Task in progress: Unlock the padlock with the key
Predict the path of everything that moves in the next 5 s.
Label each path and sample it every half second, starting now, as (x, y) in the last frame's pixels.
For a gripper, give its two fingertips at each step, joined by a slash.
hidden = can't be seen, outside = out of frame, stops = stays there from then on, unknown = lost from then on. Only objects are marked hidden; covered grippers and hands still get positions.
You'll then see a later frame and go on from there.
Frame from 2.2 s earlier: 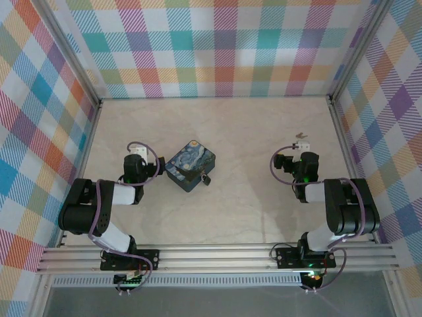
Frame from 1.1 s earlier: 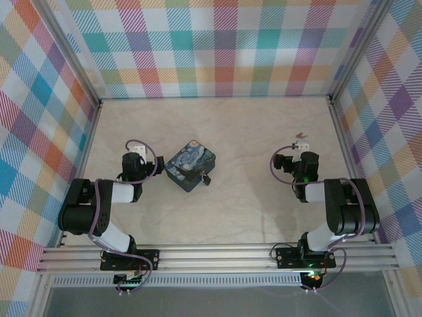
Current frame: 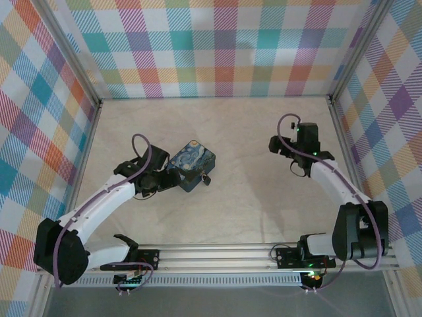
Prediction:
blue Starry Night tin box: (191, 166) (191, 166) (191, 166) (191, 166) (191, 166) (191, 166) (191, 166) (191, 166) (195, 161) (198, 156) (198, 156)
small dark padlock: (206, 179) (206, 179) (206, 179) (206, 179) (206, 179) (206, 179) (206, 179) (206, 179) (208, 175) (211, 172) (211, 172)
small keys on a ring: hidden hidden hidden (301, 136) (300, 141) (284, 155) (249, 181) (230, 199) stops
robot's left gripper: (154, 188)/(175, 180) (152, 171)/(174, 165) (152, 164)/(175, 160) (152, 160)/(176, 155) (149, 160)/(173, 156) (149, 161)/(173, 156) (157, 174)/(179, 170) (165, 183)/(186, 178) (167, 176)/(186, 168) (176, 162)/(192, 157) (169, 159)/(188, 154)
robot's right gripper: (275, 142)/(294, 147) (294, 134)/(305, 139) (297, 128)/(307, 131) (296, 132)/(304, 134) (297, 134)/(301, 135) (293, 147)/(294, 147) (245, 178)/(245, 178) (229, 191)/(235, 191) (225, 180)/(237, 180) (235, 193)/(246, 194) (236, 196)/(243, 198)

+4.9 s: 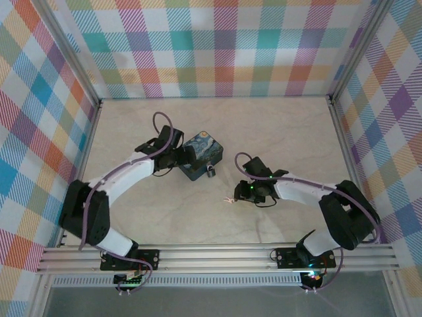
small keys on a ring: (230, 199) (230, 200) (229, 200) (226, 201) hidden hidden hidden hidden hidden (221, 192) (215, 192)
robot's left gripper: (171, 160)/(190, 155) (163, 167)/(183, 163) (165, 169)/(185, 165) (164, 170)/(184, 166) (163, 169)/(183, 165) (163, 174)/(183, 171) (164, 174)/(184, 170) (164, 172)/(185, 168) (169, 175)/(190, 172) (193, 182)/(204, 176) (203, 182)/(206, 180)
robot's right gripper: (237, 196)/(244, 197) (235, 197)/(242, 198) (232, 198)/(240, 198) (221, 196)/(229, 197) (220, 196)/(230, 196) (218, 200)/(228, 193) (225, 204)/(231, 194) (228, 202)/(232, 197) (231, 197)/(231, 196) (221, 192)/(222, 192) (218, 190)/(218, 190)

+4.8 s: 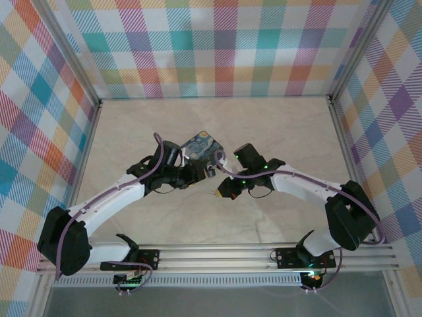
small keys on a ring: (216, 193) (214, 190) (215, 190) (215, 189) (215, 189) (215, 189) (216, 188) (218, 186) (221, 185) (224, 178) (224, 170)
robot's left gripper: (200, 180)/(206, 177) (208, 182)/(212, 181) (209, 184)/(212, 184) (210, 186)/(213, 185) (210, 187)/(213, 187) (211, 188)/(211, 188) (213, 188)/(213, 188) (216, 185)/(216, 185) (218, 181)/(218, 181) (218, 173)/(218, 173) (217, 166)/(217, 166)
robot's right gripper: (218, 192)/(219, 192) (217, 190)/(217, 190) (217, 189)/(217, 189) (217, 189)/(217, 189) (216, 188)/(216, 188) (216, 189)/(217, 189) (220, 184)/(225, 180) (221, 189)/(224, 184) (221, 185)/(223, 183) (226, 175)/(227, 174) (225, 168)/(226, 169)

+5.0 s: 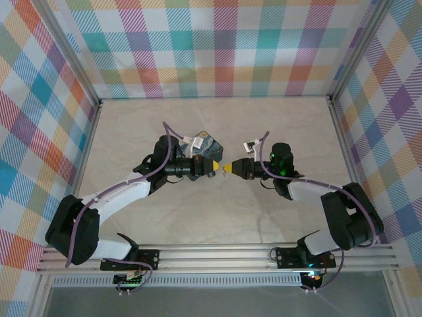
small dark padlock: (211, 172) (211, 172) (211, 172) hidden hidden hidden hidden hidden hidden hidden (204, 165)
small keys on a ring: (224, 170) (222, 170) (222, 170) (226, 170) (230, 171) (235, 170) (243, 168) (246, 170) (246, 177) (238, 182) (224, 176)
robot's left gripper: (217, 165)/(217, 165) (217, 164)/(217, 164) (217, 164)/(217, 164) (216, 164)/(216, 164) (202, 167)/(212, 164) (200, 176)/(216, 173) (203, 171)/(217, 167) (204, 170)/(213, 168) (208, 171)/(215, 169) (211, 168)/(216, 165) (206, 167)/(210, 162)
robot's right gripper: (225, 168)/(226, 169) (224, 165)/(225, 166) (222, 168)/(222, 168) (222, 168)/(222, 168) (228, 172)/(228, 172) (236, 165)/(236, 165) (245, 166)/(245, 166) (250, 169)/(250, 169) (248, 177)/(248, 177) (239, 183)/(239, 183) (227, 175)/(228, 175)

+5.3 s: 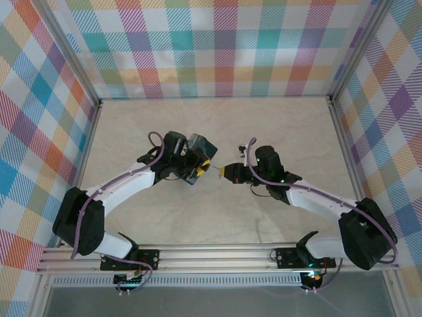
small dark padlock: (202, 166) (201, 167) (200, 166) stops
small keys on a ring: (219, 171) (214, 172) (213, 171) (211, 172) (208, 172) (207, 171) (205, 172) stops
robot's left gripper: (204, 167)/(207, 161) (203, 167)/(206, 161) (202, 166)/(204, 160) (200, 167)/(202, 161) (199, 167)/(202, 161) (199, 166)/(201, 160) (200, 167)/(203, 161) (193, 167)/(196, 160) (197, 166)/(201, 160) (199, 168)/(203, 162) (199, 168)/(203, 163)
robot's right gripper: (221, 171)/(221, 171) (216, 173)/(216, 173) (214, 170)/(215, 170) (213, 171)/(213, 171) (210, 172)/(210, 172) (209, 170)/(209, 170) (205, 170)/(205, 170) (200, 168)/(205, 167) (216, 179)/(220, 172) (208, 172)/(210, 166) (207, 173)/(209, 168)

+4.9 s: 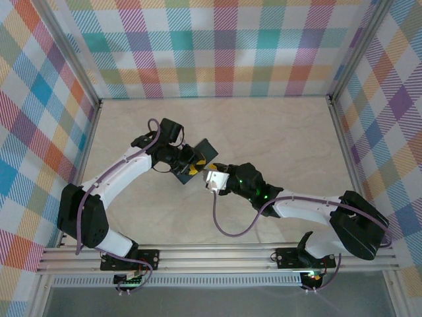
blue Starry Night tin box: (194, 160) (194, 160) (193, 159) (192, 156) (191, 157) (189, 162) (190, 164) (191, 165) (194, 173) (193, 167) (193, 162)
small dark padlock: (197, 166) (197, 166) (197, 165) (197, 162) (196, 162) (194, 166) (194, 167) (194, 166) (195, 167) (192, 161) (189, 156)
small keys on a ring: (204, 174) (203, 173) (203, 171) (203, 168) (204, 168) (202, 171) (200, 171) (200, 171) (200, 173) (198, 167) (196, 162)
robot's left gripper: (199, 168)/(203, 163) (199, 168)/(203, 163) (199, 167)/(203, 162) (199, 162)/(203, 156) (198, 163)/(202, 158) (197, 166)/(200, 161) (197, 168)/(201, 162) (188, 169)/(196, 159) (167, 163)/(176, 153) (172, 162)/(180, 155) (176, 158)/(182, 153)
robot's right gripper: (208, 173)/(209, 167) (205, 174)/(206, 169) (202, 172)/(203, 168) (204, 164)/(204, 164) (207, 161)/(208, 160) (204, 167)/(210, 161) (197, 168)/(202, 164) (197, 167)/(198, 166) (199, 168)/(200, 167) (195, 162)/(196, 162) (192, 153)/(193, 154)

